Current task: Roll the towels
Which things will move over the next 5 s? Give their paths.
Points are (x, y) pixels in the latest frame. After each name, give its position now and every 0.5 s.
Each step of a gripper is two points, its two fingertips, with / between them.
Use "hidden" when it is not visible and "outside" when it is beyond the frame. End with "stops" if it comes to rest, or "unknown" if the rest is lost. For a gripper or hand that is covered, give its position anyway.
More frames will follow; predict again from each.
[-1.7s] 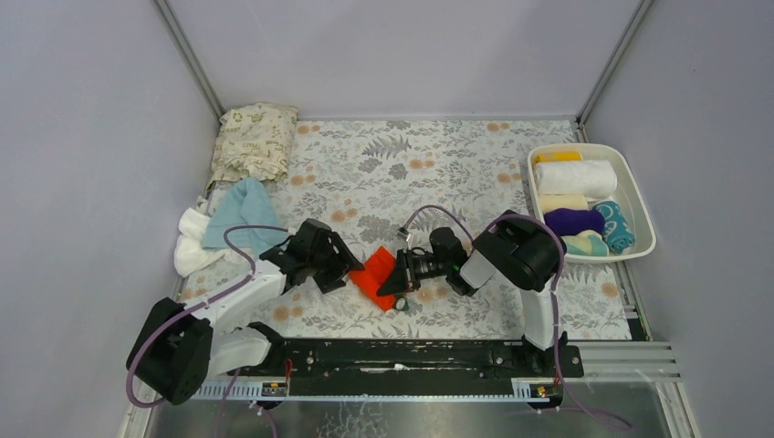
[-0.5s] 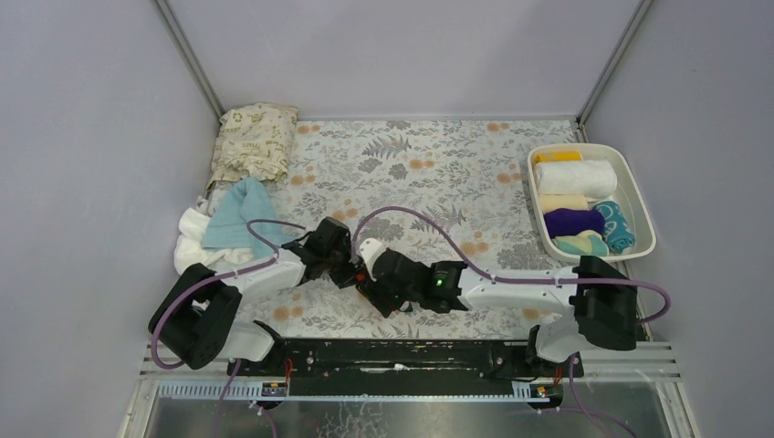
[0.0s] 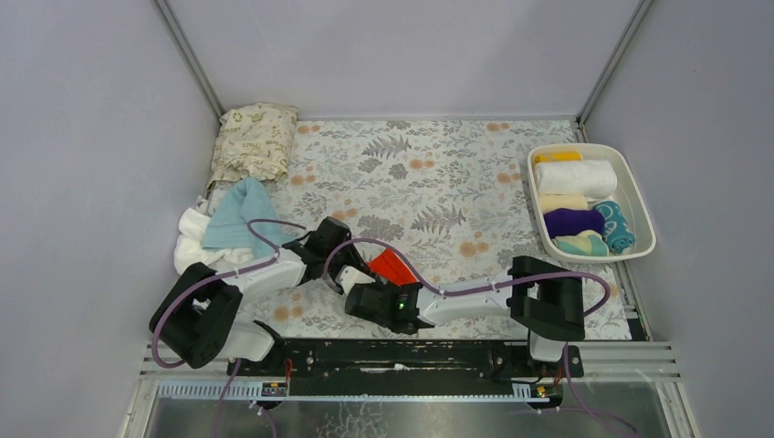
robot's left gripper: (361, 279)/(371, 272) (348, 282)/(363, 271) (344, 282)/(364, 266) (359, 282)/(371, 272) (362, 280)/(373, 272) (362, 280)/(373, 272) (358, 281)/(376, 268) (355, 284)/(373, 269) (371, 275)/(381, 266) (377, 272)/(385, 266) (379, 272)/(387, 266)
robot's right gripper: (379, 307)/(389, 290) (381, 299)/(385, 293) (376, 297)/(379, 294) (381, 294)/(383, 294) (385, 288)/(399, 279) (373, 306)/(387, 287) (385, 299)/(389, 293) (384, 298)/(387, 294) (384, 295)/(387, 293) (382, 292)/(399, 280) (379, 291)/(395, 279)

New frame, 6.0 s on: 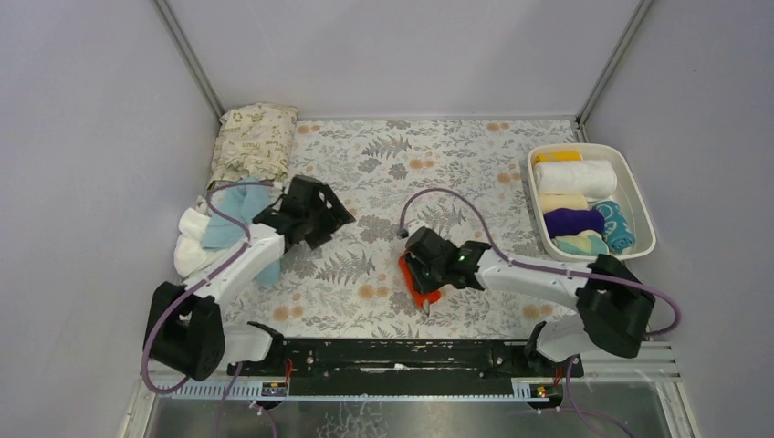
red-orange towel: (418, 281) (510, 227) (558, 199) (563, 194) stops
robot's left gripper: (331, 236)/(353, 219) (280, 206)/(311, 189) (278, 212)/(312, 198) stops
robot's right gripper: (416, 286)/(422, 282) (503, 218)/(511, 220) (569, 193)/(575, 199) (566, 189)/(570, 194) (560, 190)/(563, 196) (558, 189)/(561, 196) (556, 184)/(558, 190) (555, 184)/(560, 196) (554, 184)/(564, 204) (556, 187)/(568, 208) (553, 192)/(559, 202)

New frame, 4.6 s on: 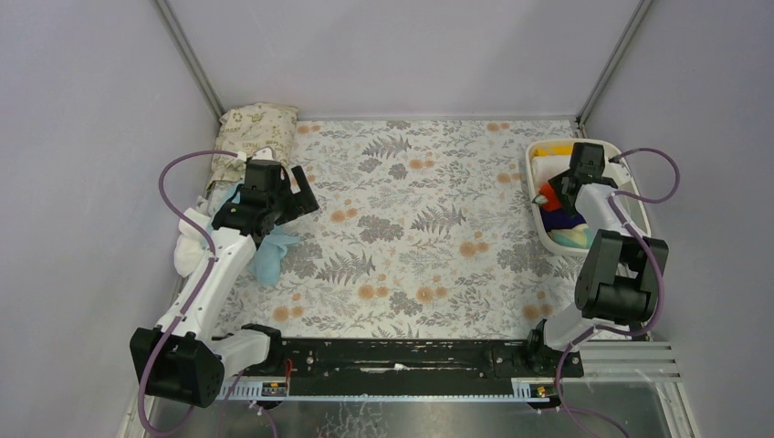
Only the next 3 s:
robot's left gripper: (278, 214)/(313, 200) (278, 214)/(313, 200) (277, 213)/(312, 199) (277, 213)/(312, 199) (272, 207)/(307, 192) (243, 215)/(277, 198) (249, 240)/(280, 223)
robot's right gripper: (557, 189)/(568, 206) (552, 190)/(558, 201) (555, 186)/(567, 206) (556, 186)/(576, 213) (559, 181)/(587, 206) (542, 193)/(577, 208) (543, 223)/(583, 231)

